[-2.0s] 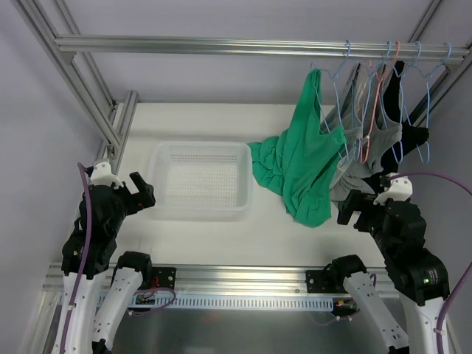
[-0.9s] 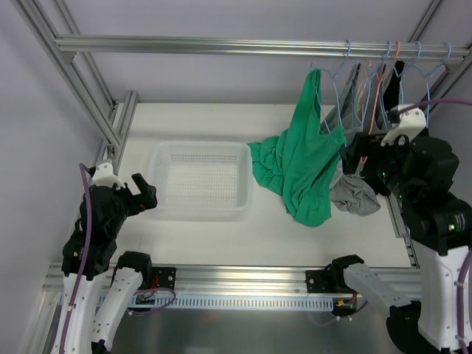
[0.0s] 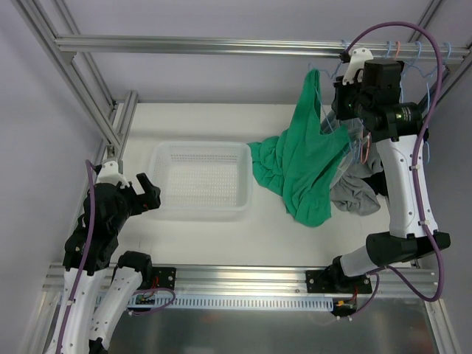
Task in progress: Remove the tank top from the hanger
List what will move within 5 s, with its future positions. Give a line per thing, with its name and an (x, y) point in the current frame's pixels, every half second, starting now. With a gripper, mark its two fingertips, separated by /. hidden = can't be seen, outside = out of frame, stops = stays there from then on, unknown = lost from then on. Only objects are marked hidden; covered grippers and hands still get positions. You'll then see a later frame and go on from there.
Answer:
green tank top: (302, 159) (301, 156) (302, 163) (306, 184) (306, 189) (307, 193) (306, 195) (303, 191) (302, 190) (302, 192) (303, 195)
blue wire hanger: (334, 100) (335, 96) (336, 118) (345, 172) (345, 179) (344, 185) (342, 187) (338, 183) (336, 183) (335, 183) (332, 181)
robot's left gripper: (131, 194)/(158, 188) (131, 194)/(159, 188) (135, 194)/(162, 189) (180, 167)/(200, 171) (282, 147)/(303, 170) (310, 147)/(311, 148) (295, 135)/(297, 136) (293, 135)/(295, 136) (295, 136)/(298, 139) (294, 140)/(302, 146) (284, 139)/(310, 160)
robot's right gripper: (334, 105)/(334, 105) (336, 102)/(336, 102) (339, 123)/(339, 123) (351, 186)/(351, 186) (352, 219)/(352, 219) (352, 226)/(352, 226) (355, 225)/(355, 225) (350, 215)/(350, 215) (348, 214)/(348, 214) (346, 213)/(346, 213) (342, 205)/(342, 205)

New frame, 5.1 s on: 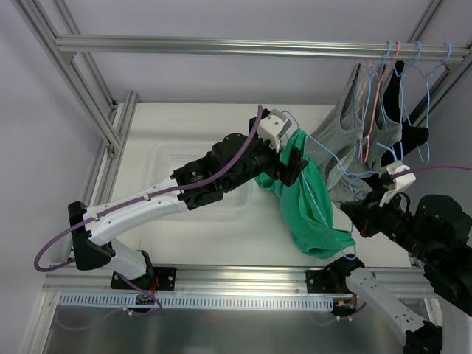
green tank top: (303, 196) (303, 196) (301, 195) (297, 187) (298, 194) (299, 201) (299, 206) stops
blue wire hanger: (331, 180) (331, 180) (328, 182) (323, 191) (344, 167) (365, 142) (367, 122) (335, 113) (330, 95) (324, 87) (325, 94)
robot's left gripper: (282, 141)/(307, 161) (285, 139)/(298, 148) (290, 139)/(290, 139) (255, 117)/(256, 117) (276, 134)/(277, 134) (317, 221)/(317, 222) (281, 217)/(291, 224) (252, 194)/(276, 210) (226, 201)/(249, 218) (227, 206)/(250, 222) (232, 209)/(254, 226)
robot's right gripper: (343, 204)/(343, 204) (342, 204)/(342, 204) (340, 205)/(340, 205) (336, 212)/(336, 212) (353, 212)/(353, 212) (368, 173)/(368, 173) (357, 173)/(357, 173) (342, 130)/(342, 130) (337, 100)/(337, 100) (328, 103)/(328, 103) (317, 125)/(334, 122)

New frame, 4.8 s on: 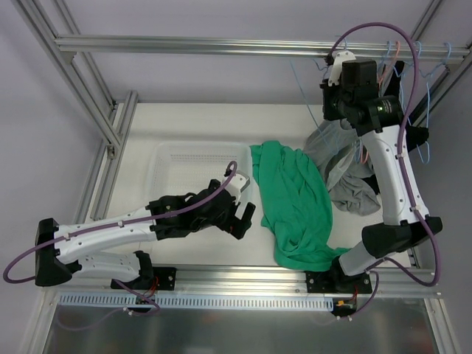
green tank top: (299, 206) (299, 206) (295, 206) (290, 206) (271, 185) (210, 115) (197, 136) (198, 128) (194, 145) (201, 162) (202, 176)
blue wire hanger: (323, 92) (329, 97) (326, 97) (323, 97) (332, 97) (317, 97) (329, 97) (321, 97) (323, 97) (329, 97) (317, 97)
gray tank top: (334, 142) (334, 142) (333, 143) (332, 144) (329, 147) stops
robot's left gripper: (228, 207)/(251, 224) (264, 208)/(284, 226) (283, 218)/(300, 233) (276, 221)/(278, 222) (273, 150)/(275, 151) (193, 53)/(196, 53) (196, 103)/(199, 104) (198, 94)/(201, 95) (167, 87)/(170, 87) (200, 123)/(202, 123) (196, 145)/(198, 145)
robot's right gripper: (324, 109)/(327, 109) (331, 146)/(364, 142) (354, 178)/(390, 173) (350, 193)/(385, 182) (347, 192)/(381, 181) (345, 190)/(380, 179) (342, 188)/(375, 177) (337, 185)/(369, 174) (336, 184)/(369, 174) (333, 185)/(364, 175) (335, 176)/(368, 171)

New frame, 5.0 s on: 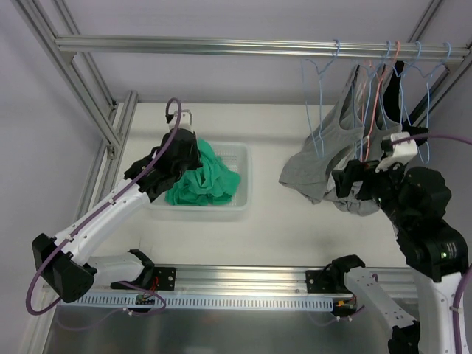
blue wire hanger: (316, 97) (332, 97) (318, 97) (322, 97) (329, 97) (317, 97) (317, 97) (318, 97) (325, 97) (323, 97) (319, 97)
gray tank top: (325, 148) (325, 148) (325, 148) (325, 148) (323, 145) (332, 145) (341, 169) (350, 195) (337, 216) (332, 219) (312, 203)
blue wire hanger: (364, 99) (364, 99) (364, 99) (364, 99) (359, 97) (366, 96) (389, 145) (412, 195) (385, 225) (371, 218) (340, 208)
robot's left gripper: (194, 152)/(199, 152) (169, 154)/(198, 155) (152, 188)/(180, 193) (146, 193)/(175, 196) (146, 194)/(175, 197) (146, 194)/(175, 197) (162, 189)/(189, 195) (250, 150)/(263, 176) (334, 139)/(346, 170) (334, 152)/(335, 152) (259, 133)/(260, 133)
robot's right gripper: (334, 170)/(367, 165) (342, 115)/(367, 113) (353, 107)/(370, 106) (363, 101)/(372, 101) (357, 105)/(357, 105) (366, 98)/(366, 98) (373, 136)/(373, 136) (407, 206)/(407, 206) (383, 236)/(383, 236) (369, 226)/(369, 226) (341, 211)/(341, 211)

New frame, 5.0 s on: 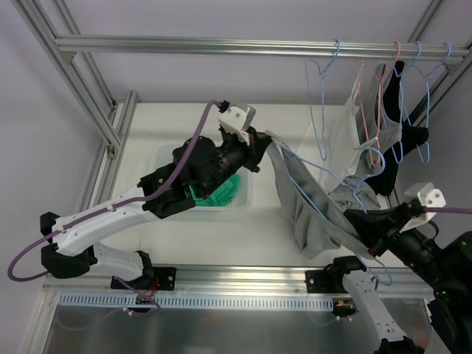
blue wire hanger: (319, 97) (330, 97) (317, 97) (320, 97) (327, 97) (328, 97) (331, 97) (324, 97) (320, 97) (316, 97) (325, 97)
gray tank top: (313, 203) (290, 202) (299, 225) (289, 229) (287, 229) (287, 229) (287, 229) (287, 229) (287, 229) (290, 228) (279, 226)
blue wire hanger: (341, 208) (323, 207) (381, 158) (389, 134) (353, 150) (331, 120) (318, 93) (310, 98) (306, 95) stops
robot's left gripper: (271, 134)/(272, 134) (232, 130)/(233, 130) (282, 173)/(282, 173) (296, 213)/(296, 213) (260, 197)/(284, 210) (210, 176)/(237, 187) (205, 188)/(231, 200) (226, 196)/(249, 212) (276, 210)/(291, 232) (287, 229)/(297, 251) (279, 229)/(280, 230)
robot's right gripper: (347, 210)/(347, 210) (336, 219)/(336, 219) (368, 191)/(368, 191) (385, 145)/(385, 145) (346, 164)/(346, 164) (324, 120)/(324, 120) (314, 96)/(314, 96) (299, 114)/(327, 113) (345, 160)/(378, 152) (348, 194)/(381, 183) (349, 206)/(381, 191)

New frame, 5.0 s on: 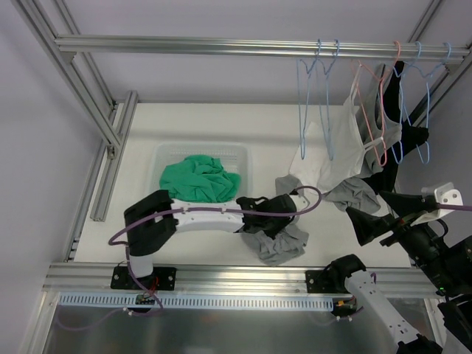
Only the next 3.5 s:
blue wire hanger: (327, 97) (316, 97) (332, 97) (318, 97) (326, 97) (326, 97) (329, 97) (332, 97)
gray tank top: (277, 226) (268, 161) (216, 149) (219, 171) (218, 178) (219, 184) stops
robot's left gripper: (278, 226)/(278, 228) (261, 143)/(263, 144) (216, 130)/(218, 130) (220, 156)/(222, 156) (221, 165)/(223, 165) (219, 184)/(222, 184) (204, 157)/(230, 155) (132, 159)/(160, 147)
robot's right gripper: (349, 206)/(381, 191) (345, 202)/(378, 189) (345, 201)/(377, 188) (340, 198)/(371, 185) (335, 198)/(365, 185) (329, 201)/(358, 187) (325, 197)/(354, 185) (347, 185)/(382, 185)

